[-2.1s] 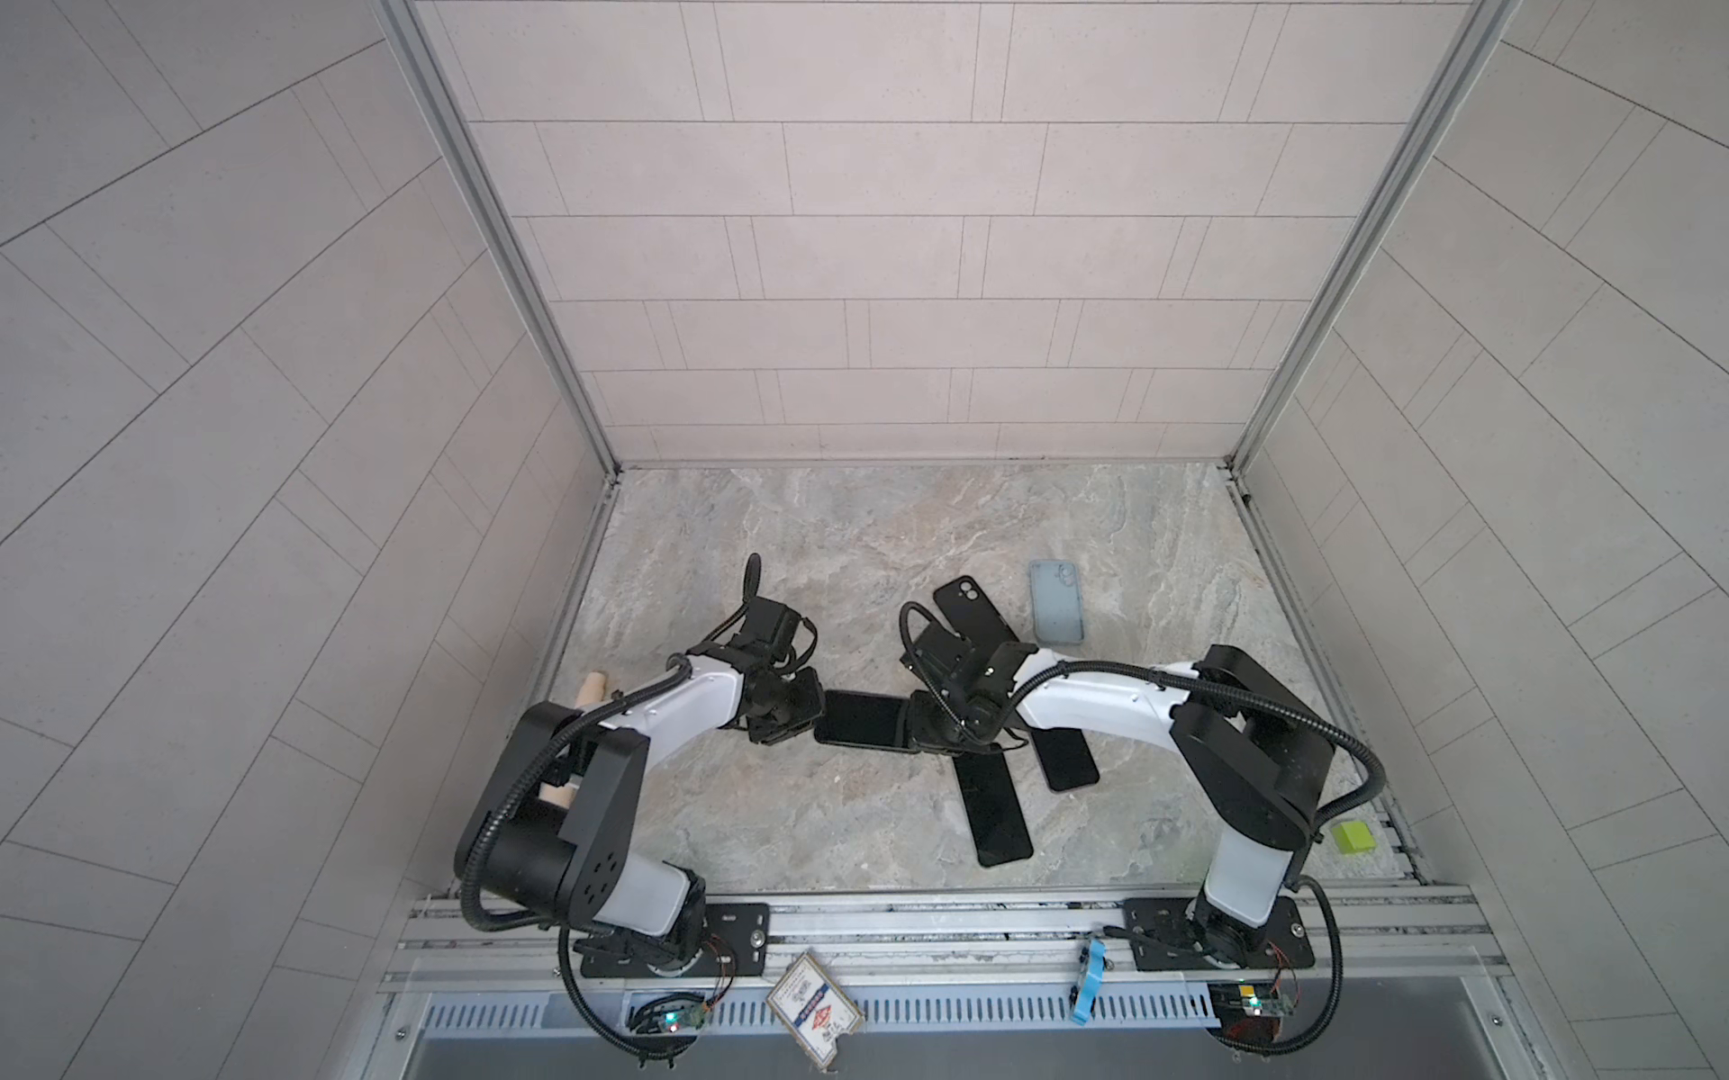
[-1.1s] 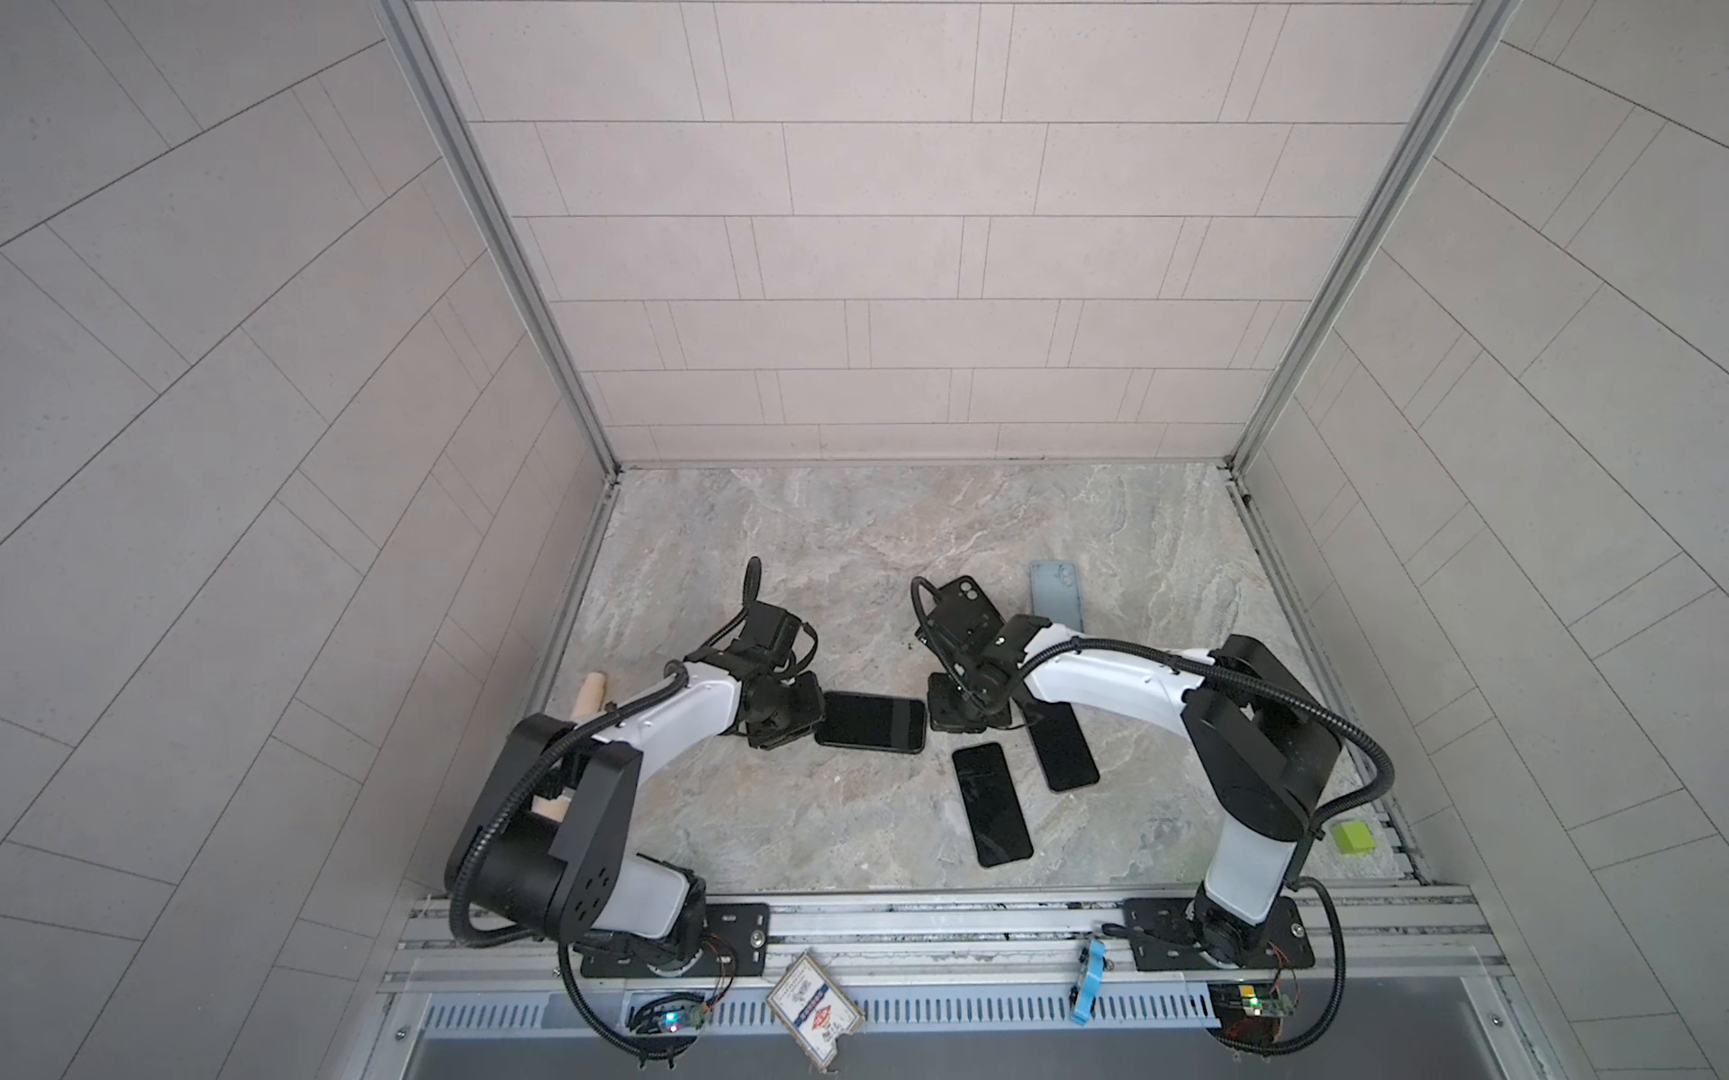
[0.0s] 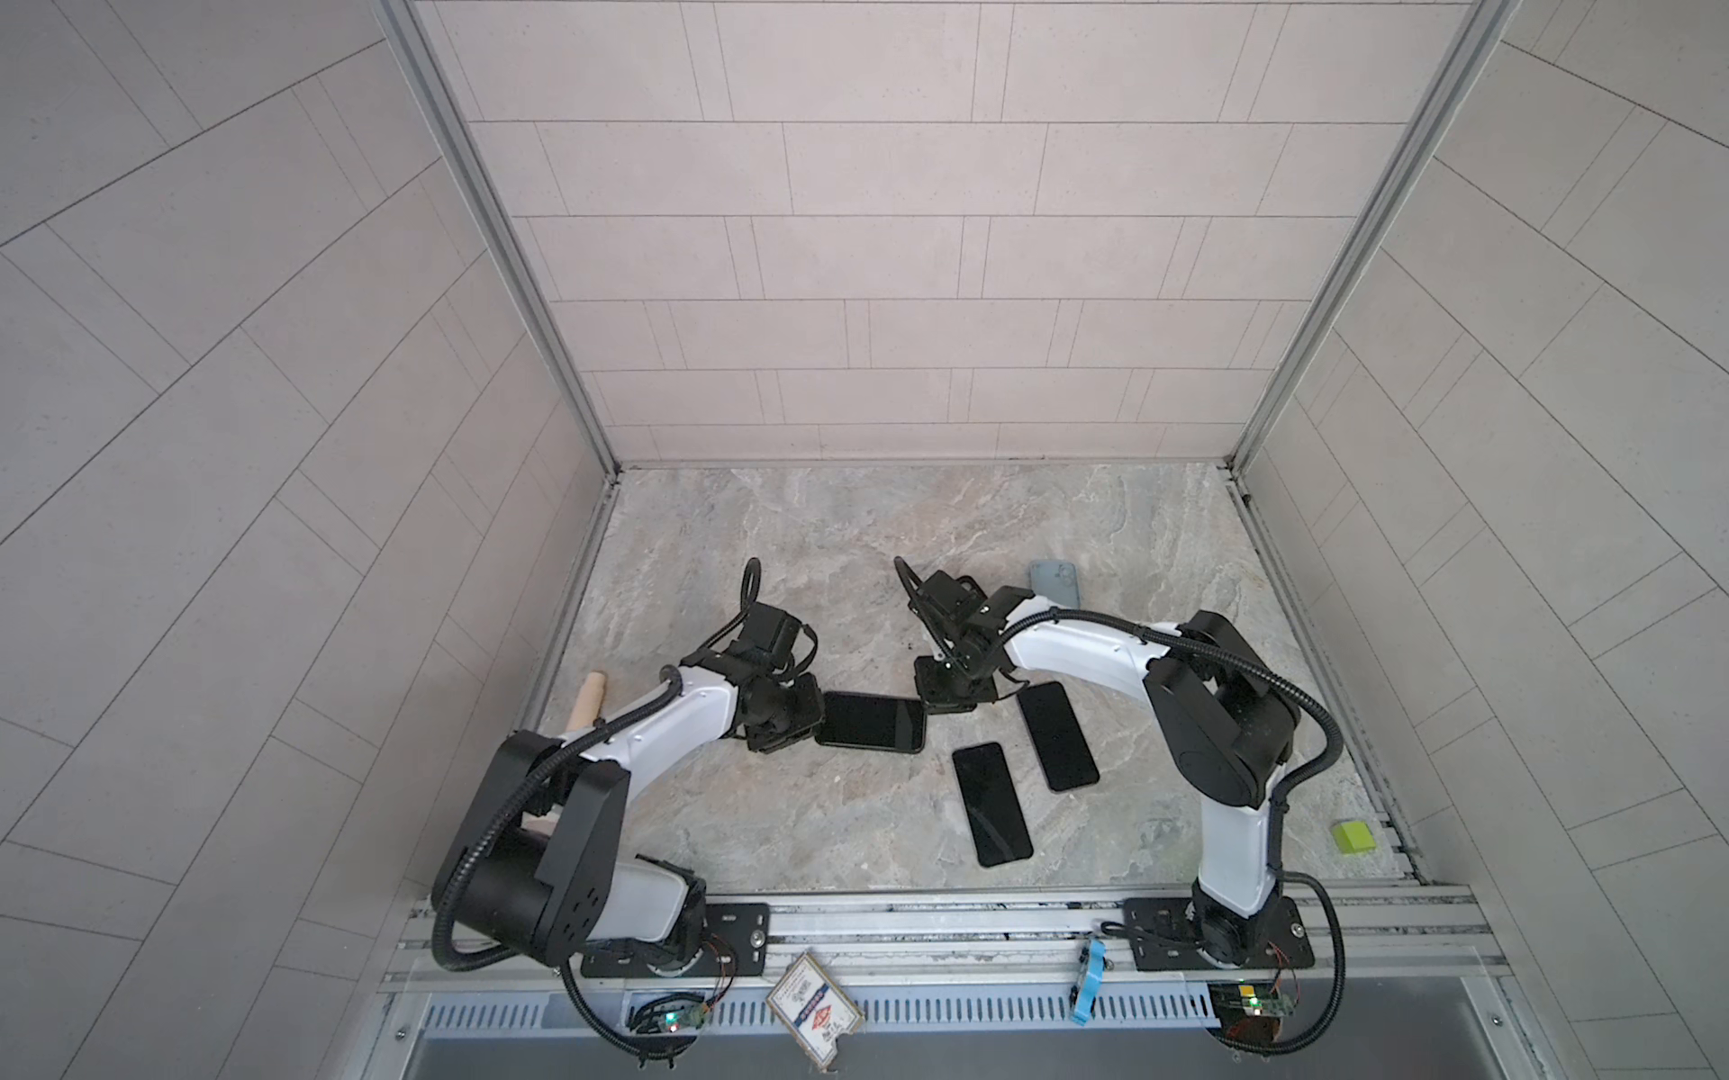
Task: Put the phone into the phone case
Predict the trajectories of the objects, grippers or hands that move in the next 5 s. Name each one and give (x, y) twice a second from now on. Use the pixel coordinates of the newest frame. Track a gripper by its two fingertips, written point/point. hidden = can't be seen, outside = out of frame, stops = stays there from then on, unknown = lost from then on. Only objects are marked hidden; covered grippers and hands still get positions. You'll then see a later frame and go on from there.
right gripper: (924, 707)/(927, 697) (922, 703)/(925, 693) (920, 702)/(923, 691) (918, 702)/(921, 692) (918, 705)/(921, 694) (914, 707)/(919, 698) (911, 710)/(916, 701) (898, 718)/(906, 712) stops

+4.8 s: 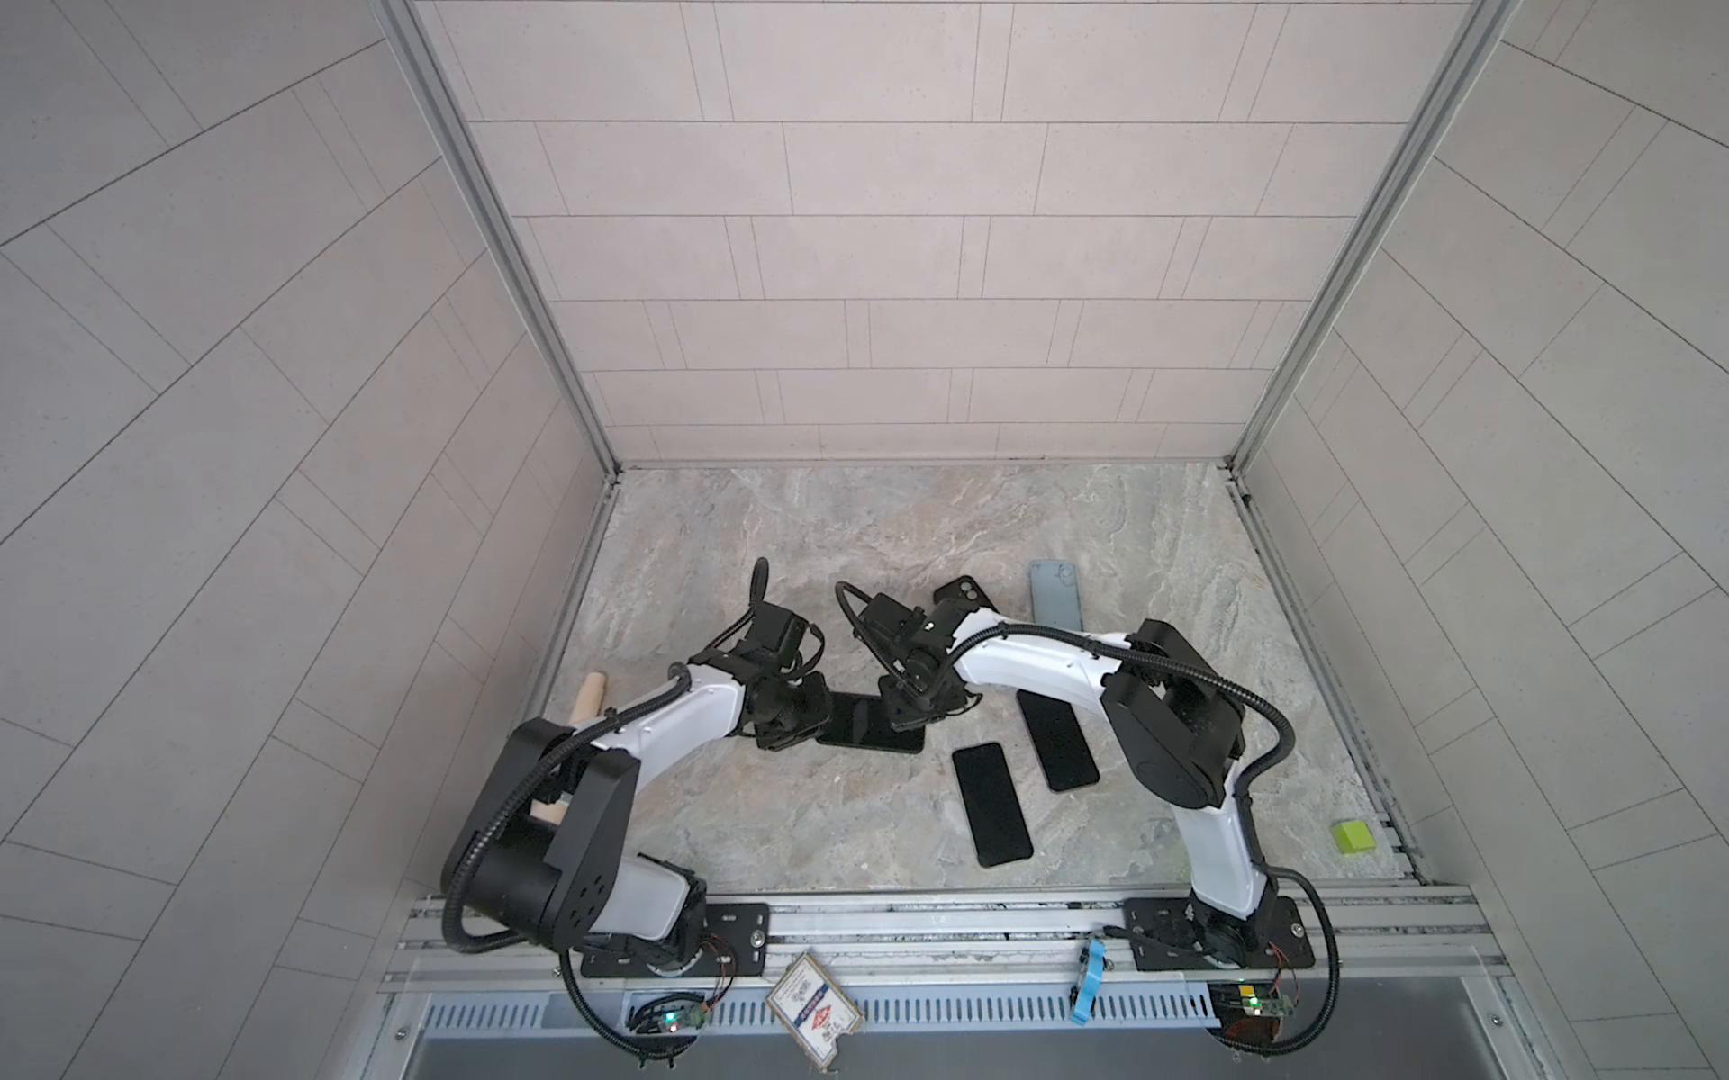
left gripper: (829, 713)/(824, 724) (821, 715)/(816, 726) (826, 737)/(821, 748) (832, 744)/(826, 755) (825, 721)/(819, 733) (813, 695)/(808, 710) (744, 676)/(742, 709) (711, 708)/(711, 749) (711, 708)/(711, 751) (703, 710)/(703, 760) (700, 710)/(700, 764)
right gripper: (894, 724)/(902, 718) (900, 713)/(908, 707) (901, 699)/(909, 694) (902, 693)/(910, 687) (891, 716)/(899, 710) (879, 735)/(887, 729) (859, 713)/(870, 710) (858, 717)/(869, 714) (855, 747)/(865, 743) (865, 803)/(879, 779) (830, 784)/(907, 764)

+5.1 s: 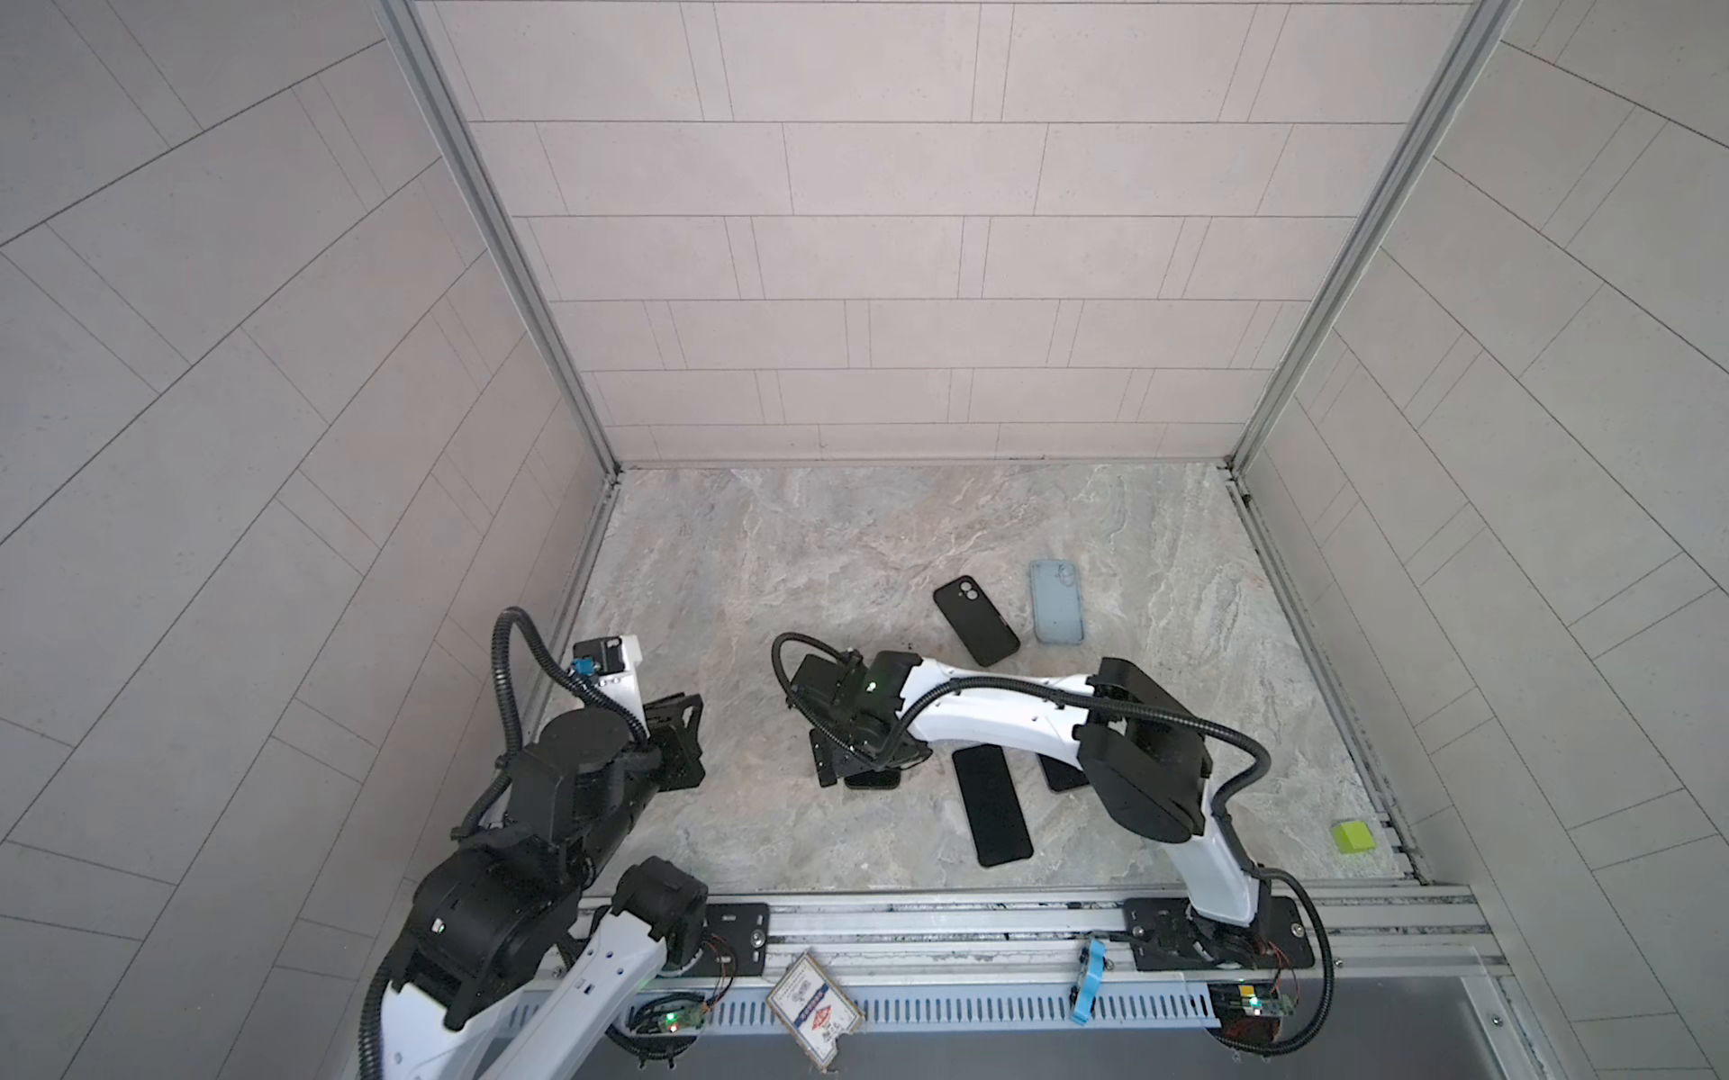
black phone in dark case: (873, 734) (873, 734) (885, 695) (882, 624) (877, 602) stops
black phone case with camera cutout: (975, 618) (975, 618) (975, 618) (975, 618) (975, 618) (975, 618) (975, 618) (976, 619) (970, 623) (914, 638) (866, 722)
right gripper: (824, 780)/(910, 761) (832, 775)/(916, 761) (849, 729)/(926, 715) (852, 650)/(921, 641) (844, 621)/(920, 618) (883, 593)/(964, 591) (951, 588)/(1020, 588) (1005, 628)/(1046, 636) (1001, 640)/(1022, 648) (949, 659)/(968, 665) (903, 743)/(918, 735)

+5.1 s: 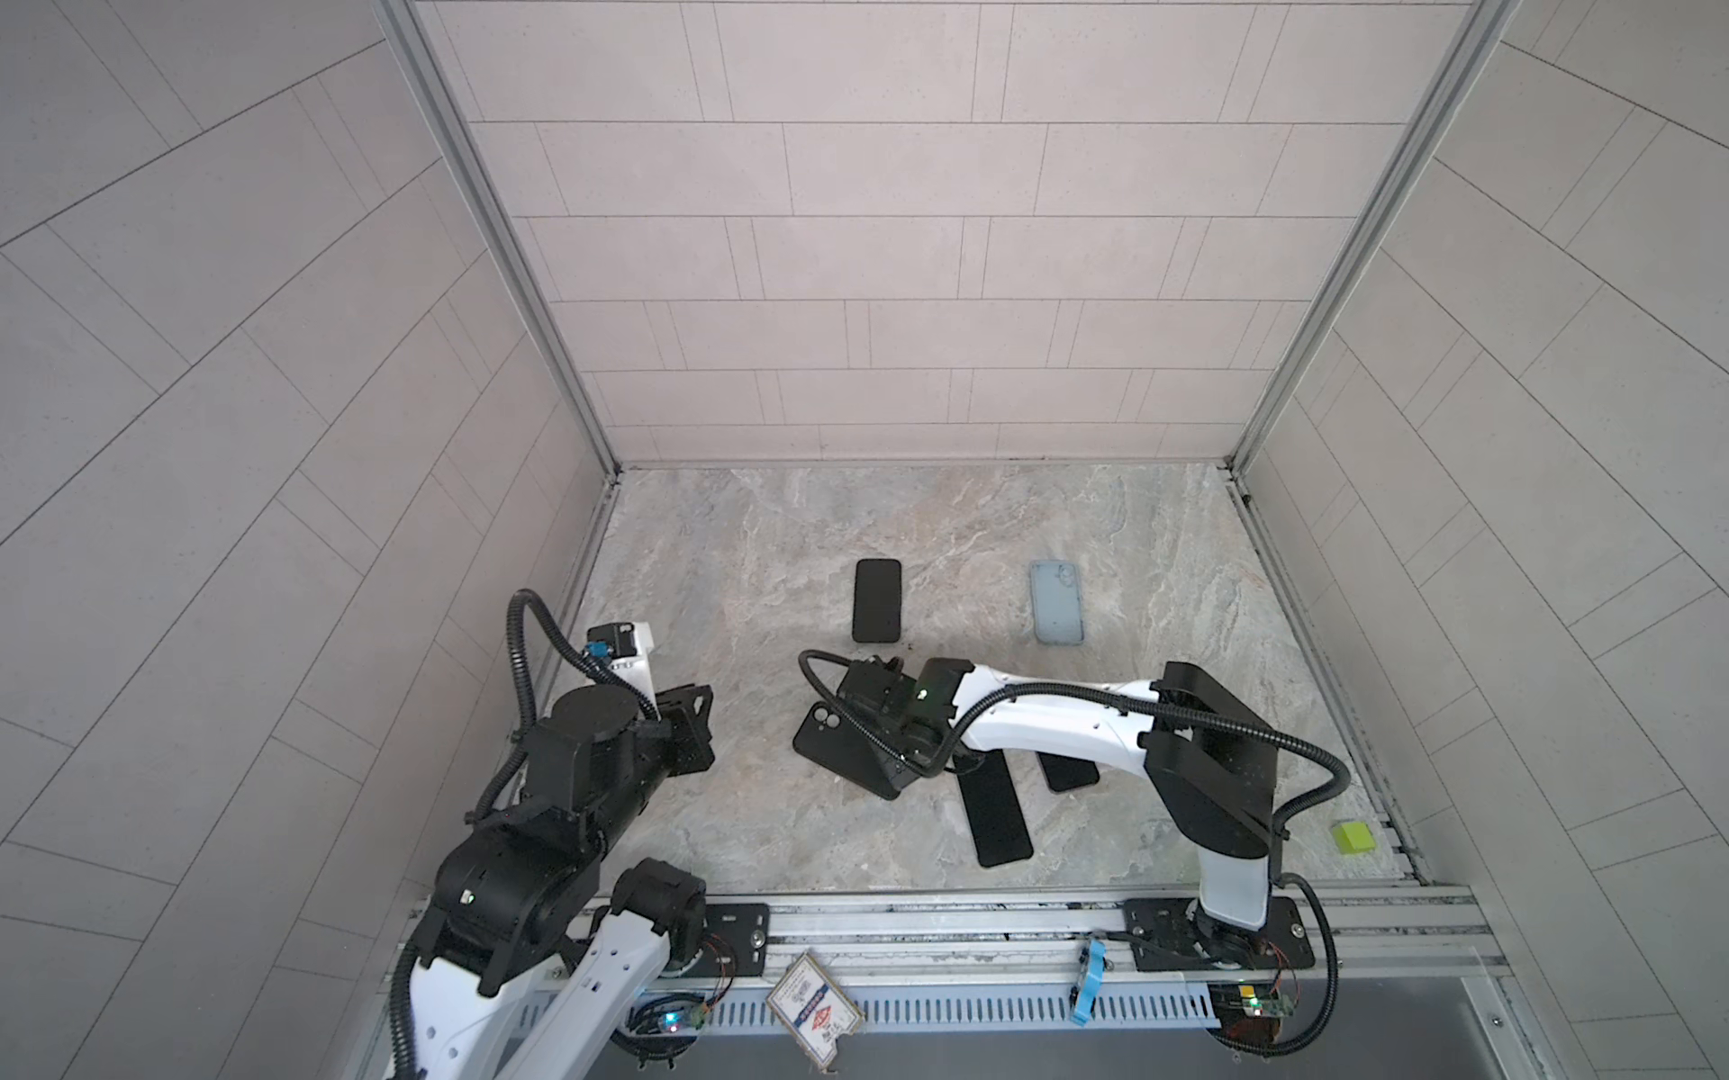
black smartphone: (991, 802) (991, 802) (991, 802) (991, 802) (991, 802) (967, 807) (956, 807) (970, 810) (978, 772) (985, 735) (981, 705)
left gripper: (710, 699)/(710, 751) (713, 699)/(713, 751) (713, 699)/(713, 751) (713, 699)/(713, 751) (713, 699)/(713, 751) (713, 699)/(713, 751) (713, 699)/(713, 751) (713, 699)/(713, 751) (728, 693)/(724, 741) (742, 686)/(734, 731) (771, 678)/(757, 718)
right gripper: (891, 772)/(905, 759) (891, 780)/(910, 761) (937, 813)/(967, 780) (963, 836)/(1014, 813) (974, 850)/(1030, 834) (962, 872)/(1010, 850) (951, 872)/(1000, 850) (964, 875)/(1010, 853) (970, 835)/(1009, 815) (976, 796)/(1007, 776) (973, 763)/(995, 745)

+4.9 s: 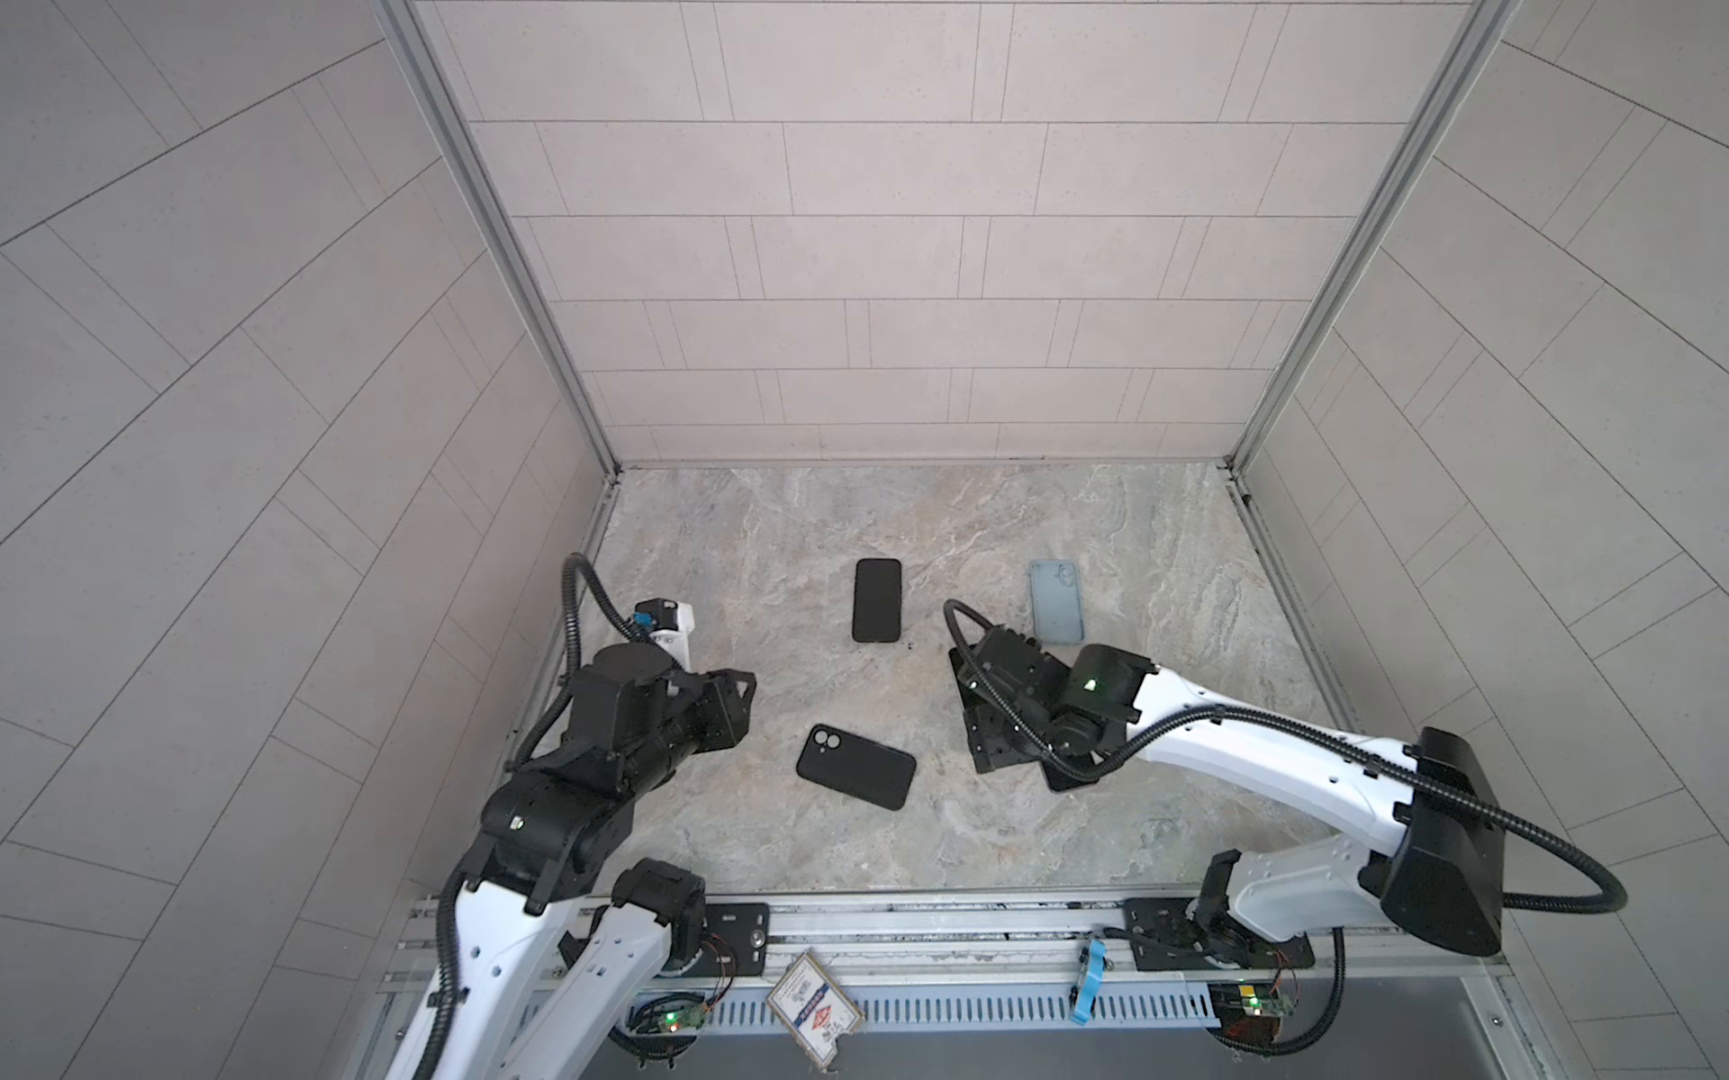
black smartphone: (991, 705) (944, 710) (916, 718) (916, 718) (916, 719) (910, 718) (868, 687) (840, 655) (834, 640) stops
left gripper: (754, 680)/(743, 724) (826, 667)/(803, 701) (849, 660)/(823, 700) (865, 668)/(855, 701) (876, 677)/(875, 700) (868, 681)/(866, 694) (813, 662)/(819, 672) (779, 642)/(789, 648) (772, 632)/(782, 638) stops
right gripper: (981, 764)/(1005, 745) (943, 760)/(959, 744) (924, 767)/(937, 751) (922, 767)/(936, 751) (921, 768)/(935, 752) (930, 742)/(948, 726) (962, 681)/(974, 668) (935, 661)/(936, 646) (900, 655)/(901, 637) stops

